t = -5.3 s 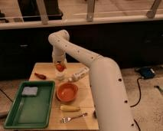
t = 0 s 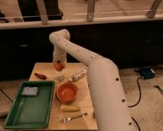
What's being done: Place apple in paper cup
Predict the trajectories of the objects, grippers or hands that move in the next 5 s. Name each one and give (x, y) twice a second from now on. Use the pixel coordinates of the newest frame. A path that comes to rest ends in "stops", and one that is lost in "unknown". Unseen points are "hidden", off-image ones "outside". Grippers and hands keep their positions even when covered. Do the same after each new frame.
red apple: (59, 67) (59, 67) (59, 67) (59, 67) (59, 67) (59, 67) (59, 67) (59, 67) (59, 67) (59, 67) (59, 70)

